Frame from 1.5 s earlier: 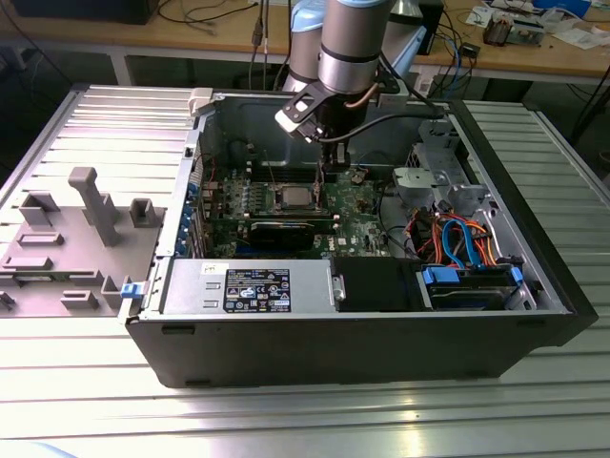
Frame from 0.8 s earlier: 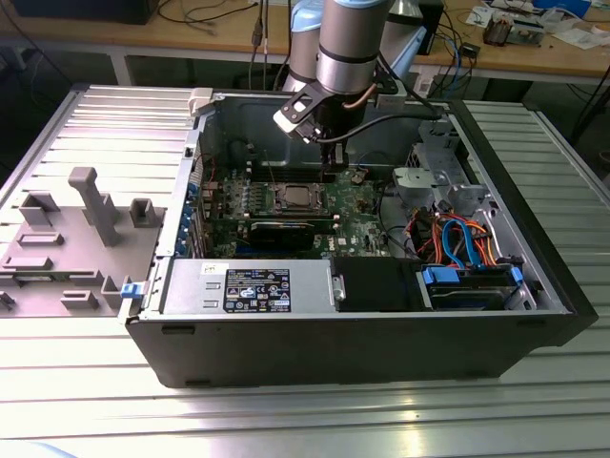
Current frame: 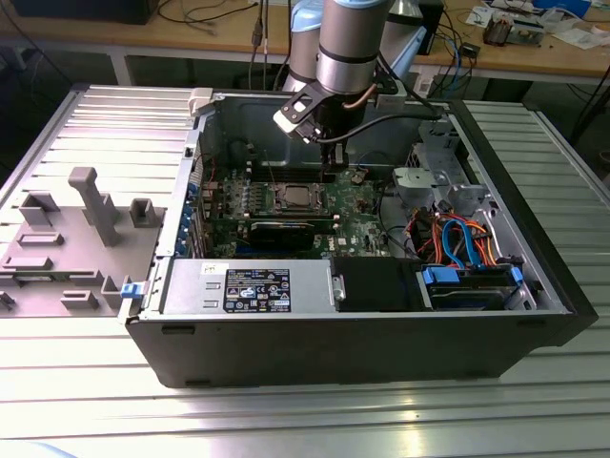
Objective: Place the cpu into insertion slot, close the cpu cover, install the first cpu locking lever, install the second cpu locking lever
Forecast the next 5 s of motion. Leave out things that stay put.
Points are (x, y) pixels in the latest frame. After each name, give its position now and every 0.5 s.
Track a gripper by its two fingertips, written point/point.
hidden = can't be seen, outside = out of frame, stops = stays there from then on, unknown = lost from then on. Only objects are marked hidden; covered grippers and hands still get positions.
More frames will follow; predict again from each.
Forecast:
gripper: (327, 181)/(327, 181) (324, 182)/(324, 182) (323, 182)/(323, 182) (323, 182)/(323, 182) (321, 182)/(321, 182) (315, 185)/(314, 185) (306, 187)/(306, 187) stops

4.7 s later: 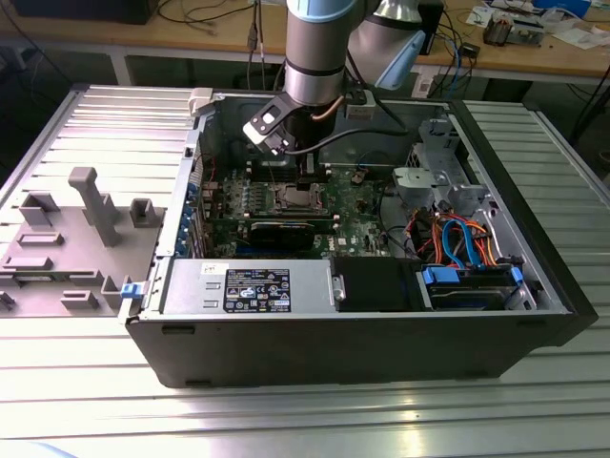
gripper: (302, 189)/(302, 189) (302, 189)/(302, 189) (302, 189)/(302, 189) (296, 192)/(296, 192) (290, 194)/(290, 194) (289, 195)/(289, 194) stops

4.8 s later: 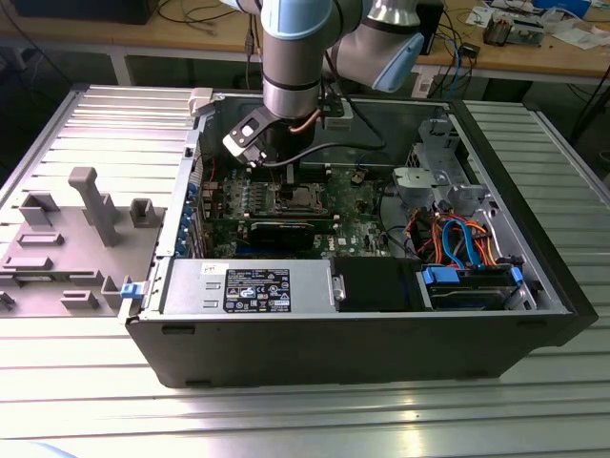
gripper: (286, 198)/(286, 197) (287, 194)/(287, 194) (295, 195)/(295, 194) (296, 195)/(296, 194) (296, 195)/(296, 194) (296, 194)/(296, 194) (296, 190)/(296, 190) (297, 186)/(297, 186) stops

